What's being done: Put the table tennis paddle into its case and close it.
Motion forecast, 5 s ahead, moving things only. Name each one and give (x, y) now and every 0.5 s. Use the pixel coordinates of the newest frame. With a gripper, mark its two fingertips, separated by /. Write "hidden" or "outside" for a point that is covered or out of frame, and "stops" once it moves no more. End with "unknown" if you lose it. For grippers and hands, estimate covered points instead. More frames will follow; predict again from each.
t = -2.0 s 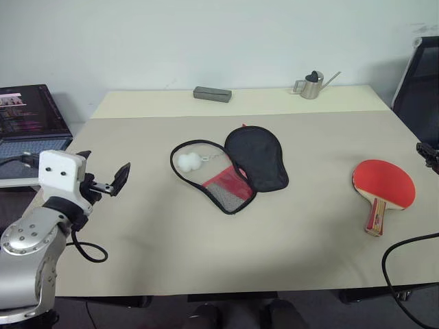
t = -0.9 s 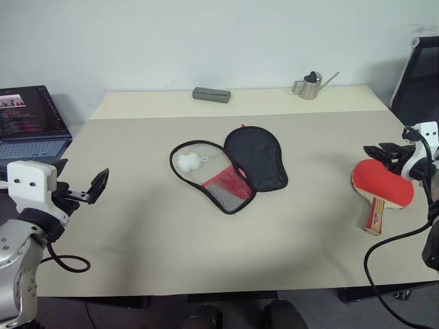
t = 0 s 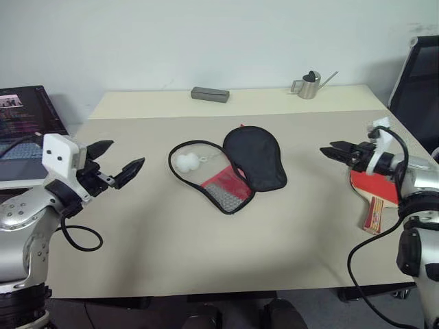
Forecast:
red and black paddle case: (231, 169) (231, 169) (227, 169) (226, 169) (231, 171) (230, 176) stops
left gripper: (114, 141)/(145, 158) (142, 141)/(165, 161) (160, 147)/(176, 170) (158, 143)/(172, 167) (154, 152)/(169, 176) (157, 154)/(170, 179) (158, 154)/(171, 180) (159, 154)/(171, 180) (161, 153)/(173, 179) (167, 148)/(180, 174) (200, 148)/(207, 178)
right gripper: (320, 149)/(330, 143) (285, 164)/(295, 158) (272, 171)/(279, 166) (270, 172)/(276, 168) (280, 175)/(283, 172) (279, 184)/(281, 182) (276, 186)/(278, 184) (270, 186)/(273, 184) (276, 171)/(290, 169) (289, 155)/(313, 146) (338, 179)/(368, 174)

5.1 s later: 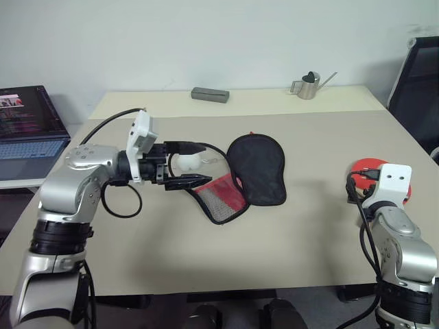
red table tennis paddle: (379, 190) (379, 190) (377, 189) (368, 178) (338, 160) (287, 147) (257, 150) (256, 160) (253, 161) stops
left gripper: (206, 148)/(213, 178) (229, 147)/(229, 178) (235, 145)/(234, 177) (222, 146)/(222, 177) (197, 149)/(200, 178) (174, 155)/(182, 181) (167, 153)/(178, 180) (173, 146)/(185, 173) (175, 145)/(186, 172) (173, 145)/(185, 172) (169, 146)/(181, 173)
right gripper: (348, 184)/(379, 180) (357, 200)/(388, 198) (361, 207)/(384, 206) (359, 196)/(373, 196) (334, 179)/(347, 178) (288, 167)/(300, 165) (260, 169)/(271, 167) (258, 180)/(269, 178) (255, 181)/(266, 179) (250, 182)/(262, 180) (251, 181)/(267, 178)

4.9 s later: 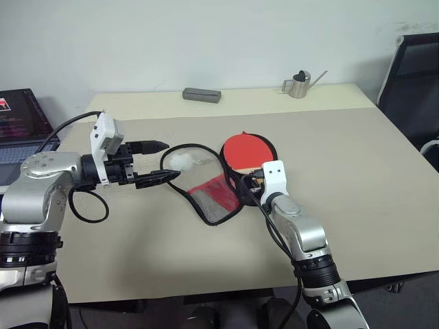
red and black paddle case: (224, 178) (224, 178) (224, 178) (226, 177) (230, 177) (230, 177) (230, 175) (244, 166) (256, 160) (257, 165) (256, 165)
white keychain charm: (181, 162) (181, 162) (182, 162) (184, 161) (189, 159) stops
left gripper: (169, 146)/(181, 173) (169, 146)/(180, 173) (161, 146)/(174, 172) (156, 165)/(165, 189) (158, 171)/(171, 191) (172, 171)/(185, 191) (188, 170)/(198, 190) (222, 151)/(230, 175) (255, 148)/(262, 172) (257, 149)/(268, 171) (214, 135)/(224, 160)
right gripper: (252, 181)/(264, 179) (246, 181)/(276, 175) (253, 156)/(279, 148) (262, 162)/(279, 143) (274, 177)/(285, 153) (300, 177)/(305, 149) (310, 178)/(311, 150) (317, 171)/(320, 145) (316, 177)/(318, 150) (310, 176)/(314, 151) (273, 170)/(285, 151)

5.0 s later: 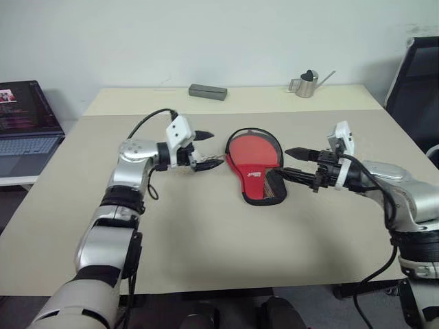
left gripper: (214, 135)/(224, 160) (184, 148)/(197, 171) (198, 146)/(209, 171) (202, 144)/(213, 169) (203, 142)/(213, 168) (204, 142)/(215, 168) (203, 143)/(214, 169) (202, 145)/(213, 171) (203, 145)/(213, 171) (203, 145)/(213, 171) (203, 149)/(212, 175)
right gripper: (273, 170)/(285, 151) (263, 171)/(281, 157) (266, 173)/(283, 159) (265, 169)/(283, 158) (264, 168)/(279, 156) (264, 168)/(275, 157) (264, 170)/(270, 165) (264, 170)/(270, 167) (261, 170)/(278, 166) (262, 171)/(277, 166) (262, 172)/(272, 169)

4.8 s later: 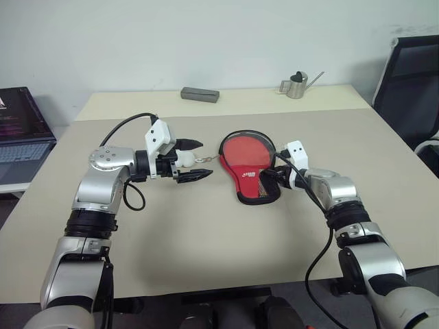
red table tennis paddle: (250, 163) (250, 164) (249, 167) (249, 180) (255, 200) (251, 213) (248, 224) stops
red and black paddle case: (250, 166) (250, 166) (250, 169) (250, 184) (257, 204) (253, 219) (250, 232) stops
white keychain charm: (184, 159) (184, 159) (183, 160) (185, 159) (200, 160) (203, 167) (206, 173) stops
left gripper: (204, 145)/(213, 171) (203, 155)/(210, 182) (205, 184)/(207, 215) (209, 206)/(206, 243) (210, 225)/(202, 266) (211, 237)/(201, 281) (211, 246)/(200, 291) (209, 240)/(200, 284) (206, 234)/(200, 276) (189, 191)/(195, 223) (173, 158)/(189, 182)
right gripper: (262, 171)/(274, 168) (263, 174)/(269, 171) (261, 179)/(265, 176) (261, 195)/(265, 191) (268, 216)/(270, 212) (265, 231)/(268, 227) (263, 243)/(267, 239) (272, 231)/(279, 221) (280, 219)/(292, 202) (253, 206)/(269, 187) (238, 207)/(253, 188)

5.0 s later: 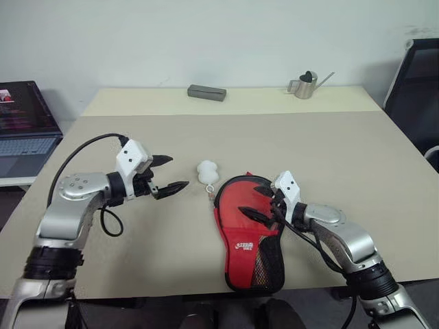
red table tennis paddle: (248, 223) (247, 223) (246, 223) (246, 223) (246, 222) (244, 222) (242, 223) (240, 223) stops
red and black paddle case: (250, 231) (249, 231) (248, 231) (247, 231) (246, 230) (245, 230) (243, 230) (241, 230) stops
white keychain charm: (208, 172) (206, 172) (205, 173) (207, 175) (209, 178) (207, 175) (206, 172) (205, 168) (207, 164) (213, 154) (218, 147)
left gripper: (173, 158)/(189, 182) (190, 157)/(206, 176) (204, 162)/(218, 176) (206, 171)/(216, 181) (209, 180)/(215, 185) (207, 179)/(213, 183) (206, 176)/(212, 180) (205, 173)/(211, 177) (207, 168)/(212, 172) (212, 157)/(217, 161) (218, 149)/(223, 153)
right gripper: (238, 207)/(253, 188) (234, 208)/(250, 189) (230, 209)/(247, 190) (232, 211)/(249, 192) (233, 213)/(250, 194) (227, 213)/(243, 193) (222, 215)/(237, 194) (216, 217)/(230, 194) (217, 215)/(231, 194) (214, 217)/(229, 195) (211, 223)/(226, 199)

